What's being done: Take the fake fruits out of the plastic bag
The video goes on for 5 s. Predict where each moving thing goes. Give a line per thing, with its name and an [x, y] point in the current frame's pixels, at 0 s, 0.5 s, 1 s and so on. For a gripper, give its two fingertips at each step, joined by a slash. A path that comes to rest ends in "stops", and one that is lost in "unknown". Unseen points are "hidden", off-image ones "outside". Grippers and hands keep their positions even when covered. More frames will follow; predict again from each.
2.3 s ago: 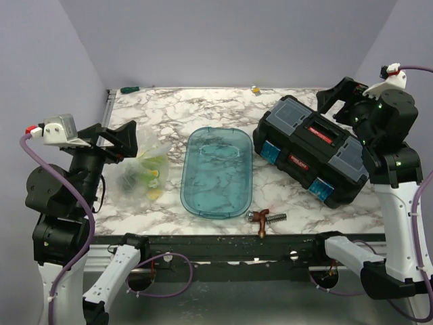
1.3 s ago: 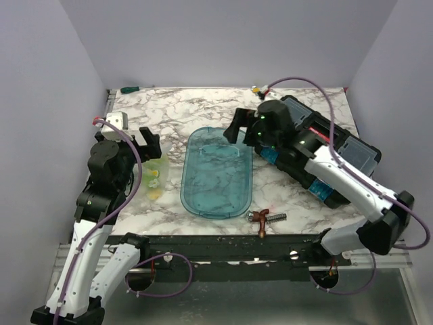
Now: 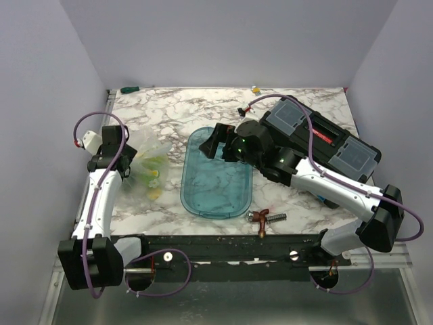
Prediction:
clear plastic bag with lemon print: [139, 173] [143, 171] [143, 174] [151, 180] [155, 183] [157, 187] [160, 188] [165, 184] [169, 181] stops
lime-green fake fruit: [153, 164] [151, 165] [151, 169] [156, 181] hidden [161, 192] [161, 190] [165, 186] [169, 182] stops
green fake fruit: [145, 179] [147, 181] [145, 186] [149, 194] [155, 198] [160, 202] [161, 204] [164, 199] [167, 195] stops
robot's left gripper: [117, 170]/[127, 155] [129, 178]/[134, 170] [129, 171]/[129, 170] [140, 179]/[140, 179] [149, 177]/[150, 177] [153, 179]/[153, 179] [154, 180]/[155, 180] [155, 178]/[155, 178] [152, 177]/[152, 177] stops
robot's right gripper: [201, 147]/[223, 149] [197, 147]/[219, 149] [180, 164]/[201, 160] [160, 173]/[176, 167] [149, 179]/[167, 173] [151, 173]/[163, 170] [158, 172]/[160, 172] [174, 165]/[174, 165] [199, 158]/[199, 158] [188, 157]/[195, 157] [167, 166]/[188, 160]

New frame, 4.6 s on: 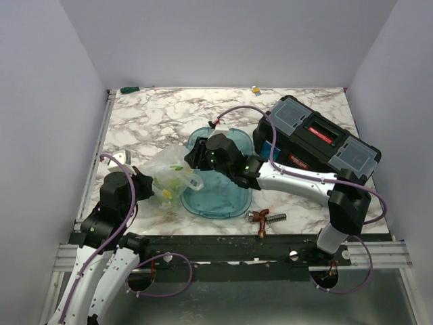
clear plastic bag with lemon print: [170, 179] [168, 181] [167, 181] [169, 180] [170, 178] [172, 177] [170, 182] [167, 186] [167, 186] [165, 186] [160, 186]
lime-green fake fruit: [169, 181] [167, 183] [167, 183] [168, 183] [169, 181] [171, 182] hidden hidden hidden hidden [166, 190]
green fake fruit: [167, 194] [167, 194] [167, 194] [167, 194] [168, 193] [170, 193] [171, 198] [170, 201] hidden hidden [172, 203]
robot's left gripper: [151, 177]/[151, 177] [151, 177]/[151, 177] [151, 178]/[152, 177] [152, 178]/[152, 178] [150, 178]/[150, 177] [147, 180]/[161, 178] [168, 178]/[185, 185] [156, 165]/[178, 173] [180, 170]/[201, 188] [180, 167]/[196, 181] [156, 170]/[161, 172]
robot's right gripper: [186, 158]/[194, 158] [167, 166]/[189, 160] [170, 169]/[189, 162] [187, 167]/[187, 167] [209, 157]/[209, 157] [198, 160]/[198, 160] [195, 161]/[195, 161] [196, 161]/[196, 161] [192, 163]/[192, 163] [190, 163]/[190, 163] [185, 159]/[185, 159]

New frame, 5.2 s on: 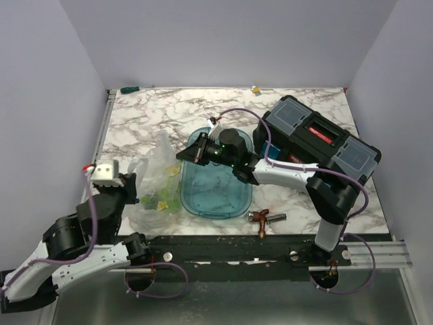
clear plastic bag with lemon print: [156, 186] [152, 188] [152, 189] [151, 180] [148, 159] [146, 160] [146, 161] [146, 161] [146, 154] [147, 136] [155, 166]
lime-green fake fruit: [166, 190] [165, 191] [165, 191] [165, 182] [164, 163] [159, 166] [159, 166] [159, 166] [158, 161] [159, 140] [162, 167]
green fake fruit: [172, 203] [171, 204] [171, 204] [169, 197] [161, 181] [155, 183] [155, 183] [156, 184] [156, 178] [155, 158] [164, 188]
robot's left gripper: [133, 173]/[134, 173] [116, 175]/[117, 175] [126, 177]/[127, 177] [118, 174]/[118, 174] [110, 174]/[111, 174] [103, 179]/[121, 186] [125, 156]/[155, 170] [145, 151]/[163, 160] [136, 146]/[137, 147] [130, 150]/[131, 151] [154, 182]/[155, 182]
robot's right gripper: [177, 157]/[177, 157] [173, 155]/[181, 154] [148, 153]/[163, 133] [155, 132]/[155, 132] [149, 91]/[149, 91] [143, 104]/[153, 101] [145, 120]/[166, 113] [140, 125]/[160, 114] [139, 102]/[139, 102] [134, 84]/[143, 81] [157, 114]/[180, 115]

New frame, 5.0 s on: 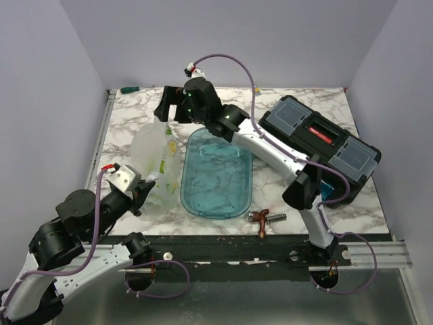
clear plastic bag with lemon print: [155, 167] [155, 165] [155, 165] [153, 171] [156, 169] [158, 168] [158, 168] [159, 167] [149, 172] [144, 171] [142, 171]
lime-green fake fruit: [162, 167] [162, 168] [162, 168] [159, 167] [162, 175] hidden hidden [164, 172] [160, 173] [152, 173] [149, 173]
green fake fruit: [164, 188] [164, 188] [164, 188] [164, 191] [168, 192] [168, 192] [168, 192] [168, 192] [165, 195] [161, 194] [158, 194]
robot's left gripper: [155, 181]/[155, 181] [153, 187]/[153, 187] [152, 189]/[152, 190] [136, 184]/[152, 197] [131, 151]/[161, 160] [144, 165]/[168, 170] [156, 174]/[164, 176] [156, 171]/[156, 172] [107, 166]/[108, 166] [92, 175]/[93, 175] [94, 174]/[95, 174]
robot's right gripper: [155, 114]/[179, 114] [172, 149]/[194, 149] [163, 152]/[181, 153] [164, 165]/[164, 165] [166, 162]/[166, 162] [164, 163]/[172, 162] [165, 169]/[179, 166] [164, 173]/[168, 172] [186, 170]/[186, 170] [188, 161]/[188, 161] [186, 160]/[188, 160]

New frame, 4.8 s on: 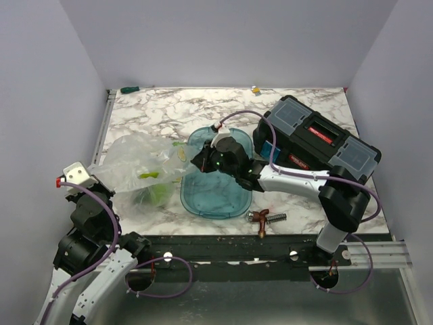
lime-green fake fruit: [150, 173] [148, 172] [150, 172] [154, 174] [155, 176] hidden [157, 176] [157, 180] [157, 184] [158, 183] hidden
robot's left gripper: [88, 176]/[88, 176] [88, 176]/[106, 170] [106, 167]/[135, 170] [141, 165]/[162, 170] [146, 173]/[160, 173] [142, 178]/[157, 174] [141, 186]/[156, 177] [140, 186]/[157, 176] [151, 185]/[163, 177] [152, 191]/[165, 179] [153, 188]/[156, 185]
robot's right gripper: [193, 159]/[193, 159] [174, 170]/[186, 165] [157, 180]/[173, 165] [158, 203]/[158, 203] [159, 206]/[159, 206] [158, 207]/[158, 207] [159, 206]/[159, 206] [157, 212]/[157, 212] [151, 218]/[151, 218] [155, 219]/[155, 219] [156, 217]/[156, 217]

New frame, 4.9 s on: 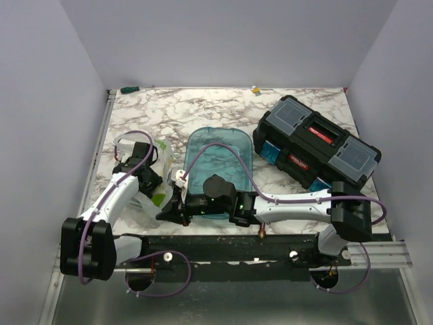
clear plastic bag with lemon print: [143, 179] [141, 180] [141, 183] [140, 188] [140, 189] [139, 187] [139, 187] [142, 189] [142, 190] [142, 189] [144, 187]
lime-green fake fruit: hidden [154, 183] [148, 181] hidden [147, 178] [147, 178] [147, 178] hidden [146, 173] stops
green fake fruit: [158, 199] [158, 199] [156, 199] hidden hidden hidden [147, 201] [142, 201] [143, 202] [144, 201] [146, 199]
robot's left gripper: [153, 189]/[157, 185] [143, 191]/[158, 178] [143, 206]/[159, 192] [150, 223]/[163, 210] [151, 211]/[154, 208] [149, 192]/[149, 192] [144, 193]/[153, 186] [145, 187]/[156, 180] [141, 187]/[157, 177] [143, 192]/[160, 180] [136, 196]/[157, 180]
robot's right gripper: [156, 218]/[156, 218] [156, 218]/[156, 218] [156, 216]/[156, 216] [158, 214]/[158, 214] [159, 212]/[159, 212] [159, 212]/[159, 212] [158, 247]/[158, 246] [166, 246]/[170, 237] [157, 230]/[172, 210] [160, 203]/[181, 193] [168, 186]/[168, 186]

